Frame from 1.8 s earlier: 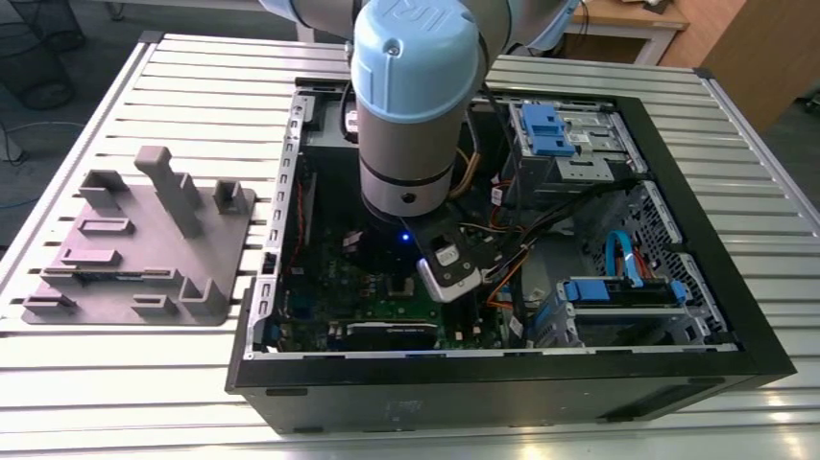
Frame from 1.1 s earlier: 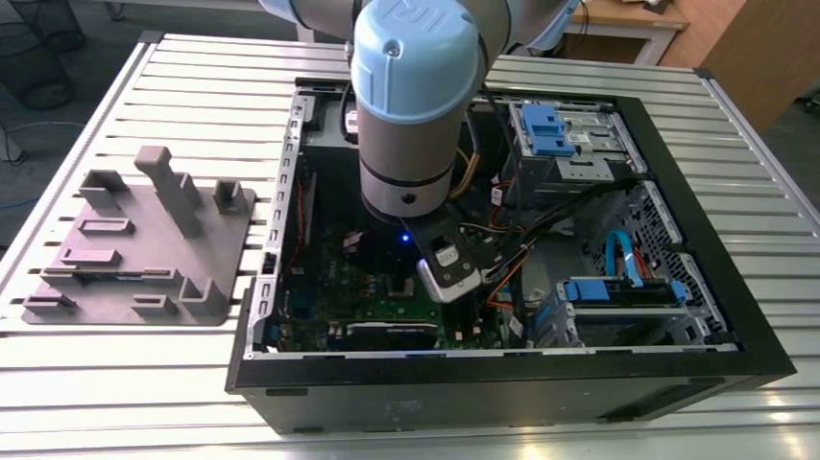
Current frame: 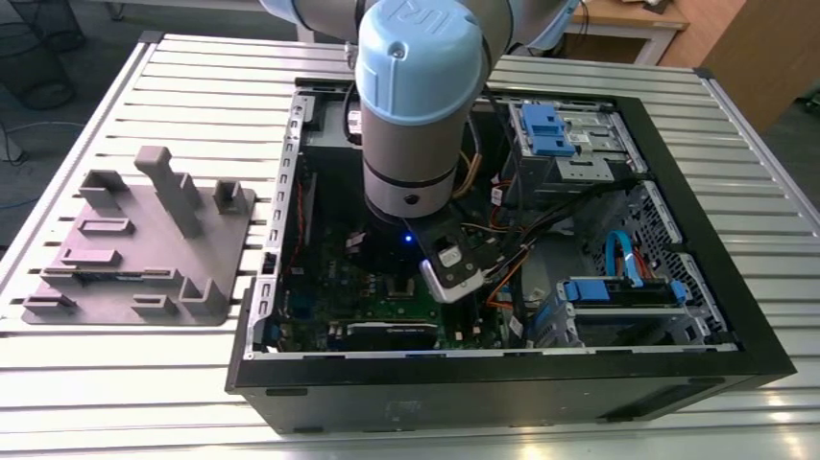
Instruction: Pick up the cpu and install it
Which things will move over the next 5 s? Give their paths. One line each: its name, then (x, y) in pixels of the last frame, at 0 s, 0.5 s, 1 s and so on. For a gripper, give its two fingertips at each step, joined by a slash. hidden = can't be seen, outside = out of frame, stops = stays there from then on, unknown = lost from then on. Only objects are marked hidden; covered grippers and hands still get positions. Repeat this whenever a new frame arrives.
gripper: (408, 296)/(407, 296) (408, 295)/(407, 295) (408, 292)/(408, 292) (409, 288)/(408, 288) (409, 287)/(408, 287) (409, 286)/(409, 286) (410, 278)/(409, 278) stops

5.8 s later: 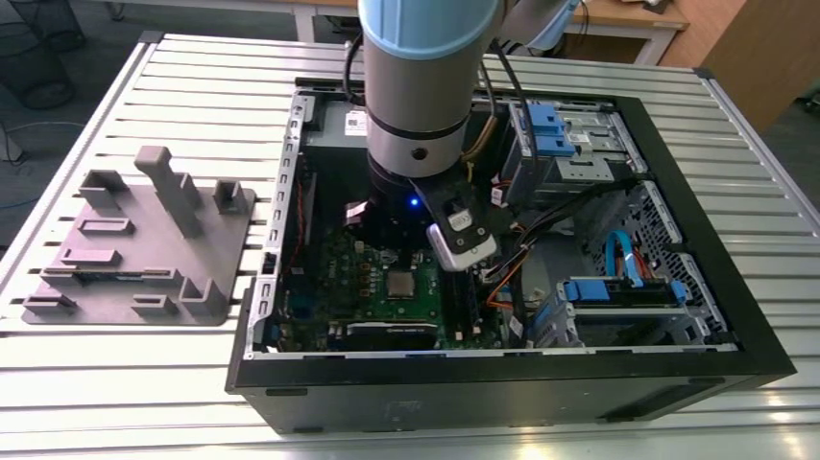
gripper: (411, 272)/(410, 272) (414, 271)/(413, 271) (419, 268)/(419, 268) (428, 266)/(428, 266) (435, 262)/(434, 262) stops

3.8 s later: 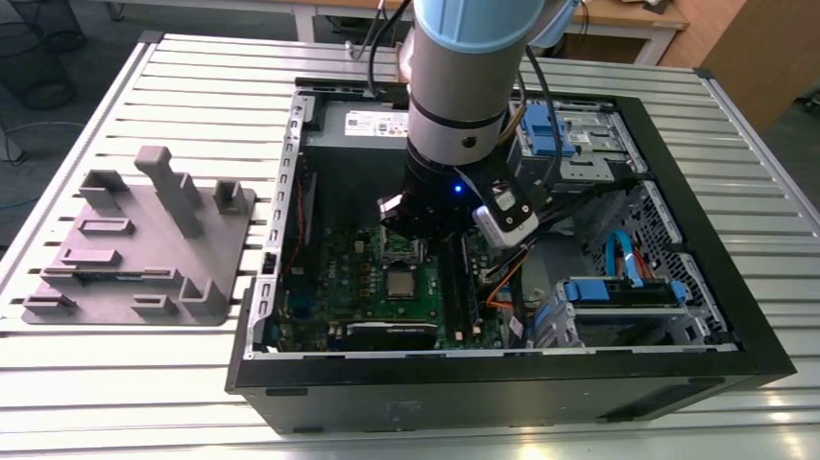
gripper: (436, 258)/(436, 259) (436, 258)/(436, 258) (437, 256)/(436, 256) (437, 256)/(437, 256) (437, 255)/(437, 255) (437, 252)/(437, 252) (441, 250)/(440, 250) (443, 246)/(443, 246) stops

